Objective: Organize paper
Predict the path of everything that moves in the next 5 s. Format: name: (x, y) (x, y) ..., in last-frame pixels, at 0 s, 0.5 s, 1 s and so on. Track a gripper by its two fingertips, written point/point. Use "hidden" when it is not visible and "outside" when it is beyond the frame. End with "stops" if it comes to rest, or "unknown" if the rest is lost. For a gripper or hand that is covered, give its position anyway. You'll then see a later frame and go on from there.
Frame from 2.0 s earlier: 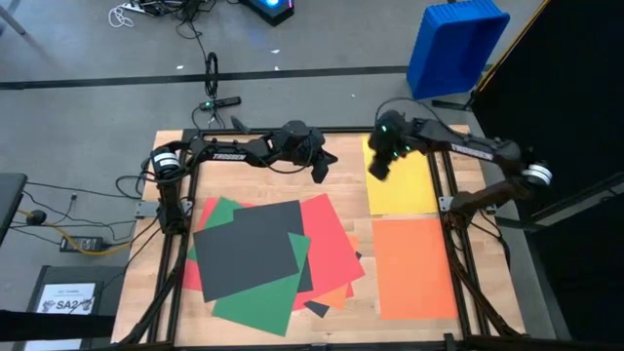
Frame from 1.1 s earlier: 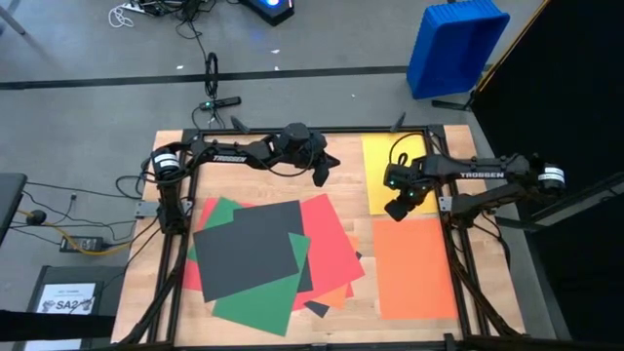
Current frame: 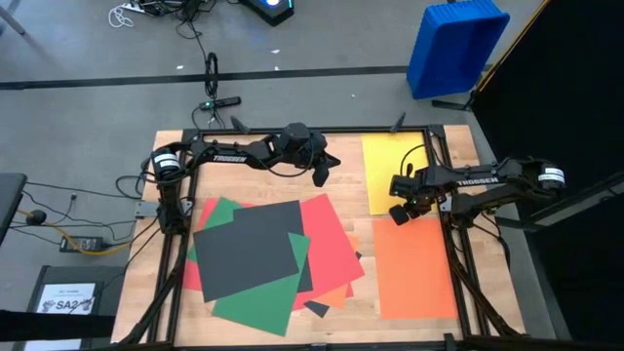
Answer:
robot's right gripper: (413, 215)/(413, 215) (413, 212)/(413, 212) (414, 211)/(414, 211) (414, 211)/(414, 211) (406, 208)/(406, 208) (361, 160)/(361, 160) (355, 150)/(355, 150) (366, 145)/(366, 145) (358, 145)/(358, 145) (359, 138)/(359, 138) (360, 139)/(360, 139)

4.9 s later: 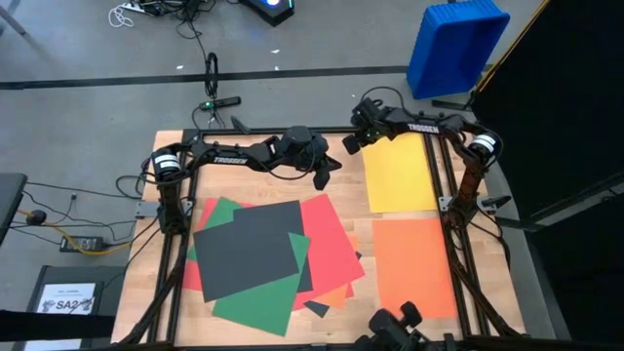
robot's left gripper: (341, 165)/(341, 165) (342, 165)/(342, 165) (342, 165)/(342, 165) (342, 165)/(342, 165) (342, 165)/(342, 165) (342, 167)/(342, 167) (326, 168)/(326, 168) (320, 228)/(320, 228) (319, 261)/(319, 261) (319, 278)/(319, 278) (323, 269)/(323, 269)
robot's right gripper: (359, 140)/(359, 140) (358, 146)/(358, 146) (361, 148)/(361, 148) (364, 148)/(364, 148) (362, 148)/(362, 148) (358, 144)/(358, 144) (352, 148)/(352, 148) (352, 213)/(352, 213) (353, 259)/(353, 259) (357, 274)/(359, 270) (359, 247)/(362, 242)

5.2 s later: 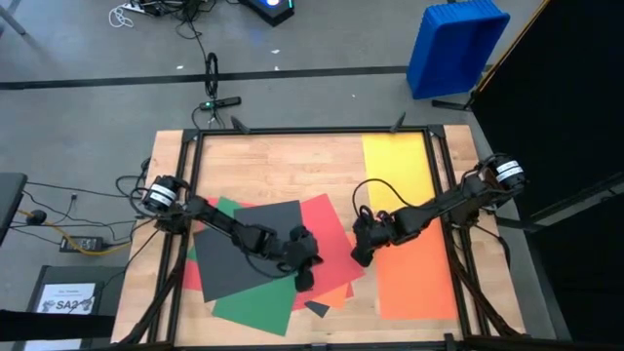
robot's left gripper: (323, 262)/(323, 262) (320, 259)/(320, 259) (316, 259)/(316, 259) (310, 259)/(310, 259) stops
robot's right gripper: (357, 244)/(362, 238) (353, 247)/(360, 238) (352, 250)/(357, 242) (344, 256)/(348, 248) (344, 265)/(348, 257) (338, 265)/(343, 256) (337, 252)/(341, 246) (340, 255)/(341, 254) (342, 250)/(343, 249) (342, 247)/(343, 246) (342, 244)/(342, 244)

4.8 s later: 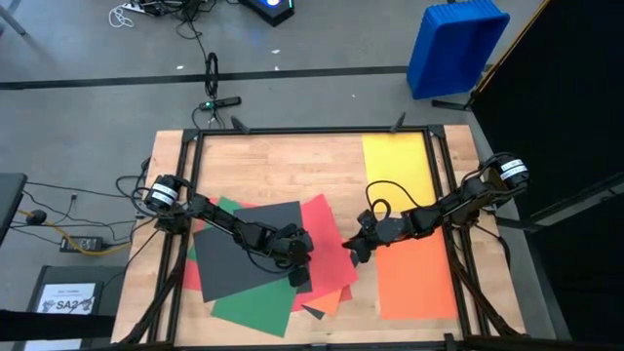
red paper sheet: (308, 248) (306, 249) (309, 252) (308, 250) (306, 241) (305, 227) (298, 206) (290, 187) stops
orange paper sheet: (305, 267) (305, 270) (305, 270) (305, 268) (308, 265) (313, 267) (319, 272) (324, 277) stops
black paper sheet: (304, 265) (303, 269) (303, 270) (303, 267) (304, 255) (308, 252) (311, 232) (313, 210) stops
robot's left gripper: (311, 260)/(311, 260) (311, 263)/(311, 264) (310, 264)/(310, 266) (310, 258)/(310, 259) (311, 245)/(311, 246) (307, 231)/(308, 232) (299, 197)/(300, 198) (295, 179)/(296, 180) (312, 223)/(313, 223) (324, 268)/(324, 268) (324, 270)/(324, 270)
robot's right gripper: (342, 245)/(342, 245) (343, 240)/(343, 240) (350, 246)/(350, 246) (355, 277)/(355, 277) (335, 290)/(335, 290) (340, 297)/(340, 297) (347, 309)/(347, 309) (353, 318)/(353, 318) (352, 290)/(352, 290) (372, 313)/(372, 308) (365, 334)/(365, 323)

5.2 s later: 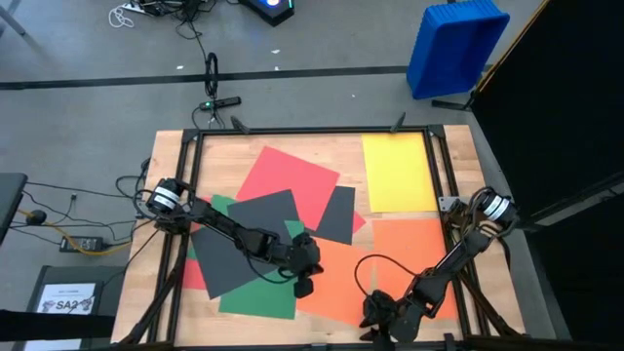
orange paper sheet: (326, 279) (326, 279) (324, 277) (322, 275) (320, 274) (319, 275) (318, 275) (319, 275) (318, 274) stops
robot's left gripper: (324, 272)/(324, 272) (311, 272)/(311, 272) (312, 271)/(312, 271) (312, 271)/(312, 271) (308, 273)/(308, 273) (308, 271)/(308, 271) (301, 288)/(301, 288) (307, 295)/(307, 295) stops
robot's right gripper: (361, 340)/(361, 330) (370, 336)/(370, 327) (362, 322)/(363, 314) (354, 319)/(355, 310) (354, 311)/(358, 305) (350, 306)/(355, 300) (349, 303)/(355, 298) (348, 301)/(354, 296) (341, 297)/(348, 292) (337, 297)/(343, 290) (335, 292)/(341, 283)

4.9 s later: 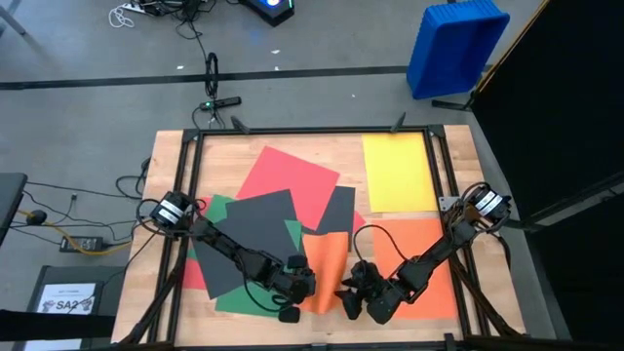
orange paper sheet: (313, 272) (317, 272) (318, 274) (319, 275) (319, 275) (321, 276) (326, 280) (329, 282) (329, 283) (334, 279) (342, 271)
orange paper sheet: (413, 268) (413, 268) (404, 266) stops
robot's left gripper: (308, 296)/(308, 296) (308, 296)/(308, 296) (308, 296)/(308, 296) (308, 296)/(308, 296) (309, 297)/(309, 297) (310, 296)/(309, 297) (320, 261)/(319, 269) (324, 238)/(320, 250) (327, 242)/(322, 253) (321, 257)/(318, 263) (325, 254)/(325, 254)
robot's right gripper: (335, 293)/(341, 284) (340, 287)/(348, 276) (334, 284)/(338, 277) (335, 282)/(338, 278) (335, 282)/(337, 278) (335, 282)/(335, 282) (343, 285)/(343, 285) (343, 289)/(343, 289) (342, 291)/(342, 291) (345, 287)/(345, 287) (355, 271)/(355, 271)

